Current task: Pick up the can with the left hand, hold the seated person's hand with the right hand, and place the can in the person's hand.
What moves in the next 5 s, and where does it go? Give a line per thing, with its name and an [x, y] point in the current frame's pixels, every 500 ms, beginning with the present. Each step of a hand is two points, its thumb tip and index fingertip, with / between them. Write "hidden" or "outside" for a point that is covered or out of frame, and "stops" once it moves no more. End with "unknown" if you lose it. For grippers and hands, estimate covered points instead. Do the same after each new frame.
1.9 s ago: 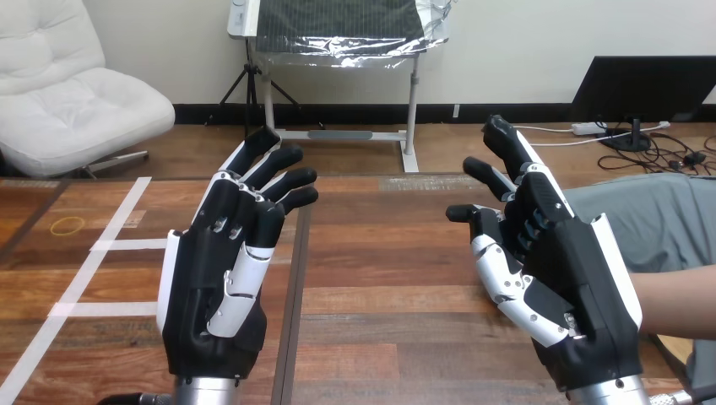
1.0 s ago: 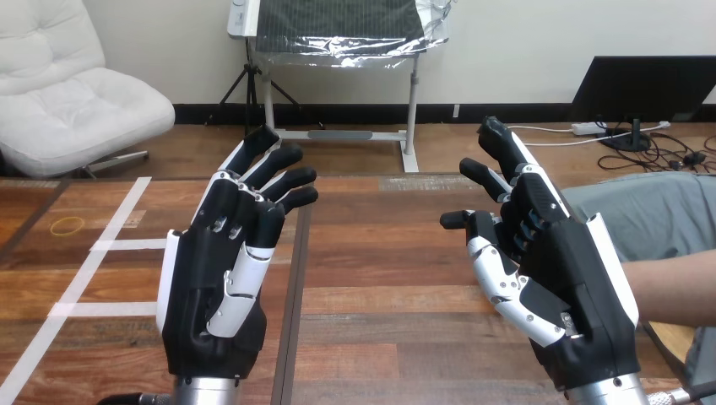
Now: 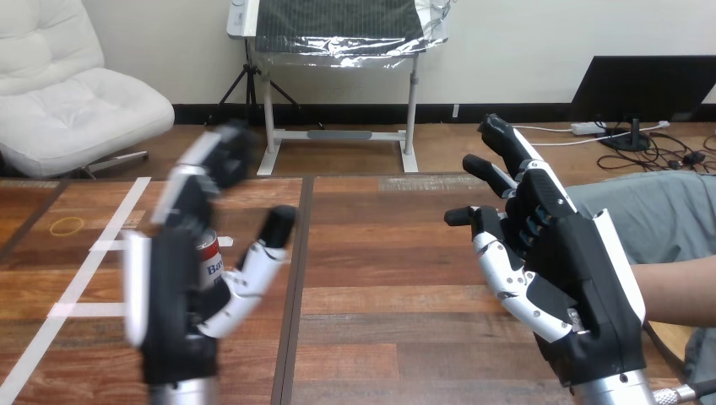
left robot hand: [286, 209]/[238, 128] [244, 190]/[158, 106] [220, 179]/[112, 94] [223, 181]/[116, 96] [251, 200]/[158, 123] [260, 215]/[173, 147] [254, 218]/[164, 155] [248, 213]/[153, 154] [241, 209]/[142, 154] [241, 215]/[150, 160] [246, 227]/[171, 173]
right robot hand: [483, 209]/[488, 117] [483, 211]/[485, 122] [482, 213]/[482, 127] [481, 217]/[480, 134] [479, 219]/[475, 137] stops

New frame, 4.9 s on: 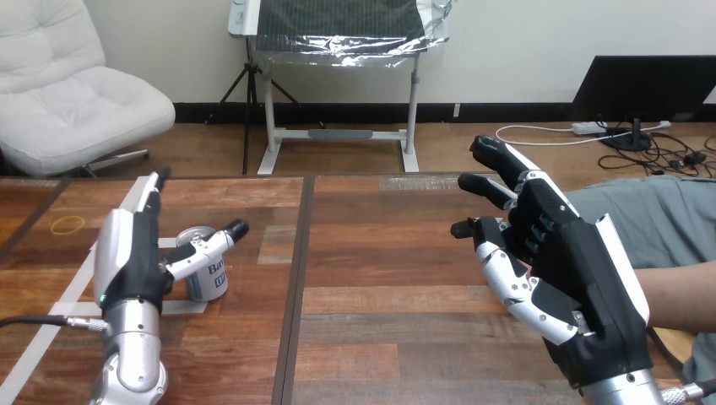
left robot hand: [244, 225]/[167, 170] [255, 235]/[187, 185] [264, 239]/[201, 194] [264, 242]/[205, 196] [259, 246]/[198, 200] [256, 252]/[194, 205] [253, 258]/[192, 212] [250, 264]/[190, 219] [244, 271]/[187, 229] [242, 265]/[189, 227] [248, 265]/[191, 227]

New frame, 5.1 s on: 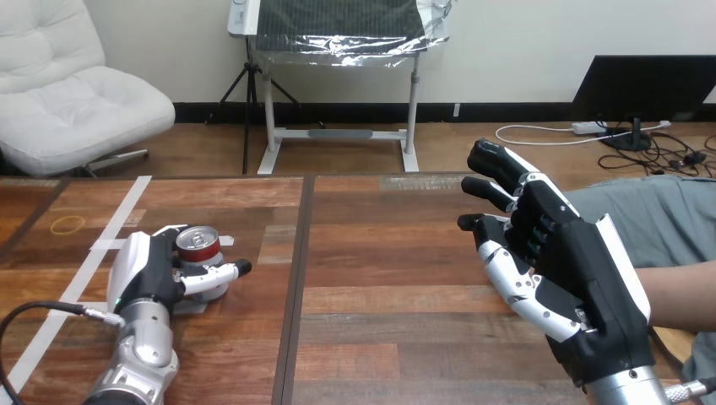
red and white can: [202, 264] [207, 263] [207, 263] [209, 265] [212, 270] [215, 273] [215, 273] [216, 274] [217, 275] [214, 289] [211, 307]
left robot hand: [249, 265]/[191, 227] [256, 262]/[201, 224] [256, 263]/[210, 222] [255, 262]/[218, 224] [254, 261]/[225, 229] [254, 260]/[228, 232] [255, 260]/[229, 232] [256, 260]/[230, 232] [257, 260]/[231, 232] [260, 263]/[237, 236] [264, 268]/[243, 241]

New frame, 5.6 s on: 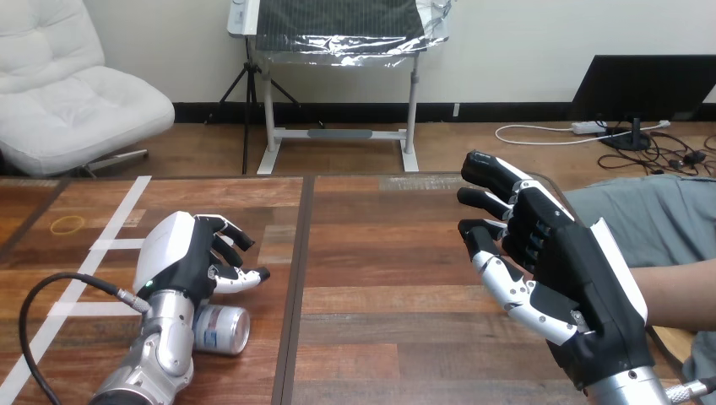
red and white can: [207, 328] [201, 339] [196, 348] [193, 355] [190, 360] [189, 361] [189, 360] [190, 357] stops
left robot hand: [268, 273]/[251, 246] [268, 273]/[250, 245] [269, 270]/[253, 242] [273, 265]/[258, 236] [272, 260]/[257, 230] [269, 260]/[254, 230] [262, 277]/[254, 239] [252, 301]/[253, 249] [241, 326]/[253, 259] [206, 333]/[231, 255] [172, 319]/[204, 240]

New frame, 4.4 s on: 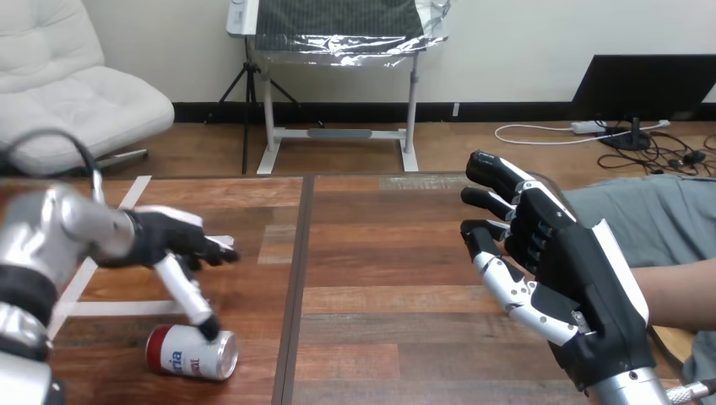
left robot hand: [214, 337]/[237, 258] [174, 320]/[207, 241] [163, 314]/[194, 237] [167, 320]/[198, 250] [187, 342]/[227, 273] [205, 377]/[253, 301] [217, 379]/[270, 301] [215, 374]/[272, 291] [207, 369]/[263, 293] [197, 366]/[243, 299] [194, 370]/[245, 303]
right robot hand: [471, 227]/[470, 158] [468, 232]/[470, 154] [464, 233]/[468, 154] [461, 235]/[464, 158] [459, 236]/[463, 159] [458, 237]/[462, 160] [456, 237]/[460, 160] [455, 237]/[459, 160] [455, 239]/[458, 163] stops

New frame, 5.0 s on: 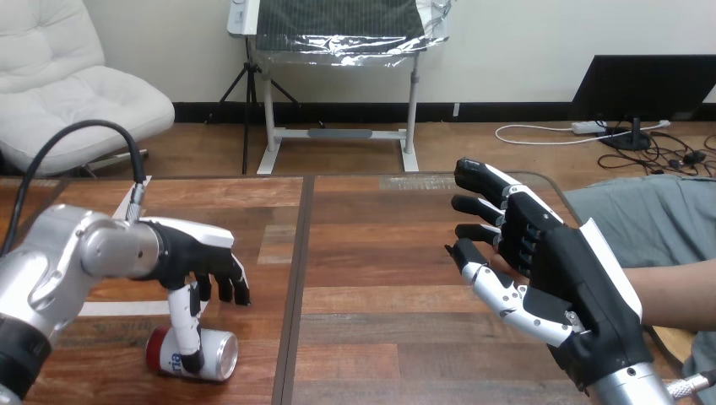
left robot hand: [194, 370]/[245, 303] [201, 379]/[253, 309] [198, 378]/[249, 304] [195, 377]/[247, 302] [192, 376]/[246, 301] [189, 383]/[240, 310] [183, 397]/[233, 324] [181, 403]/[231, 336] [184, 403]/[231, 335] [187, 398]/[228, 331] [190, 385]/[220, 321]

